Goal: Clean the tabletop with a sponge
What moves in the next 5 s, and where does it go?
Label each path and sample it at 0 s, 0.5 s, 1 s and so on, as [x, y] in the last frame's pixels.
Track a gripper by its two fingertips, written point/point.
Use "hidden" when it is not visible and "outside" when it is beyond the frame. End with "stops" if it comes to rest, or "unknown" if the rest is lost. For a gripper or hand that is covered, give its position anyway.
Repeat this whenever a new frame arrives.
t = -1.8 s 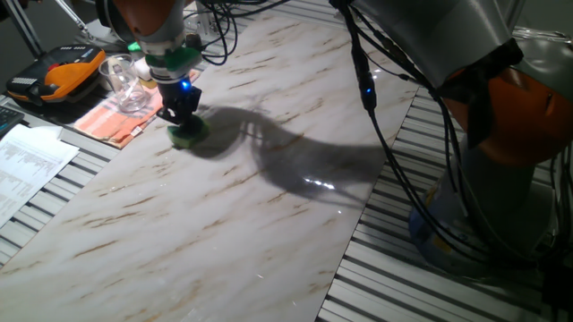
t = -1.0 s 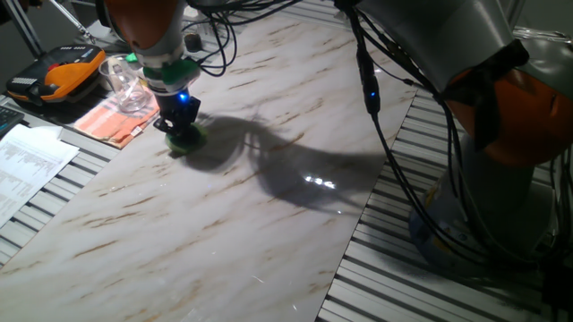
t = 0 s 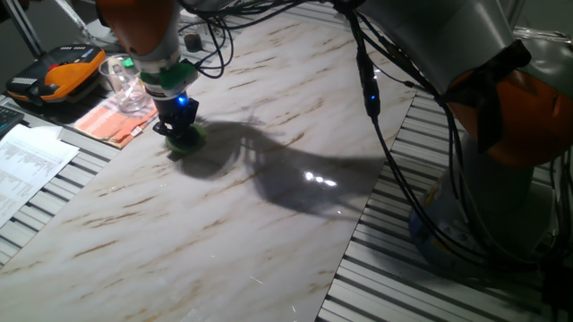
green sponge: [185, 140] [185, 140] [185, 140] [186, 142] [187, 144] [187, 147] [184, 148] [180, 149] [179, 149] [177, 148] [174, 153]
gripper: [183, 142]/[184, 141] [183, 142]/[185, 141] [184, 142]/[185, 141] [181, 146]/[183, 145] [185, 140]/[186, 139] [184, 140]/[185, 139] [180, 142]/[181, 141] [176, 144]/[177, 143] stops

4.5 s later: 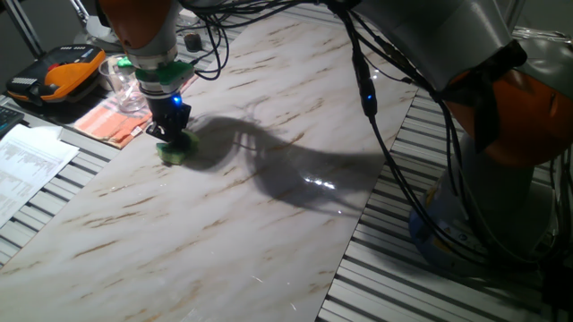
green sponge: [177, 148] [174, 153] [171, 157] [167, 161] [165, 165] stops
gripper: [174, 146]/[176, 145] [171, 147]/[172, 146] [165, 153]/[167, 152] [163, 157]/[164, 156] [160, 164]/[161, 163] stops

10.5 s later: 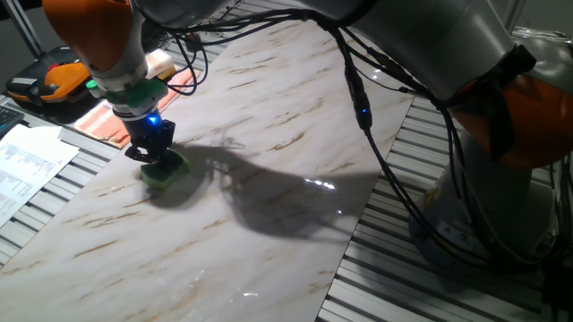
green sponge: [165, 171] [165, 171] [165, 171] [165, 171] [165, 171] [159, 171] [156, 173] [154, 174] [150, 175] [137, 180] [123, 185]
gripper: [160, 165]/[162, 164] [160, 165]/[161, 164] [160, 165]/[161, 164] [160, 165]/[161, 164] [160, 165]/[161, 164] [154, 165]/[155, 164] [149, 165]/[150, 164] [152, 168]/[153, 167] [144, 169]/[146, 168] [132, 171]/[133, 170] [116, 177]/[117, 176]

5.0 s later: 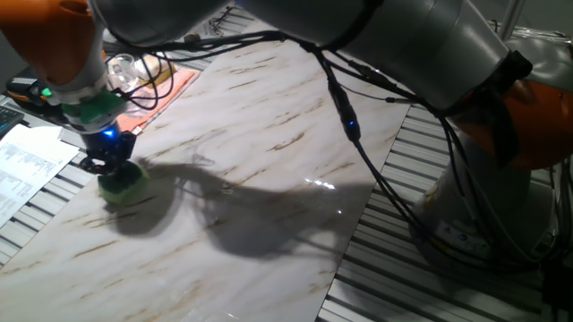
green sponge: [123, 185] [119, 188] [115, 191] [113, 192] [117, 190] [119, 190] [117, 199] [115, 211] [114, 221] [114, 229] [116, 238]
gripper: [119, 175]/[120, 174] [112, 180]/[114, 179] [106, 184]/[107, 183] [107, 185]/[108, 184] [111, 182]/[112, 180] [113, 183]/[114, 182] [111, 191]/[113, 190] [107, 202]/[109, 201] [106, 210]/[108, 209] [106, 222]/[108, 220] [108, 232]/[110, 230]

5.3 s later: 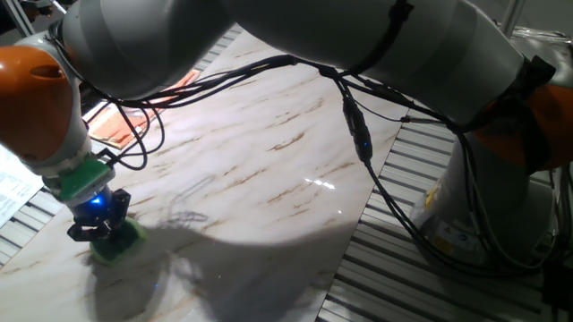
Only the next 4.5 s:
green sponge: [118, 243] [124, 236] [134, 214] [145, 201] [152, 190] [148, 183] [143, 180] [137, 180] [133, 180] [133, 180]
gripper: [111, 238]/[113, 236] [120, 230]/[121, 229] [128, 209]/[129, 208] [136, 197]/[137, 196] [149, 181]/[151, 180] [147, 176]/[148, 175] [136, 170]/[137, 169] [131, 169]/[132, 168] [126, 171]/[128, 170] [127, 171]/[128, 170]

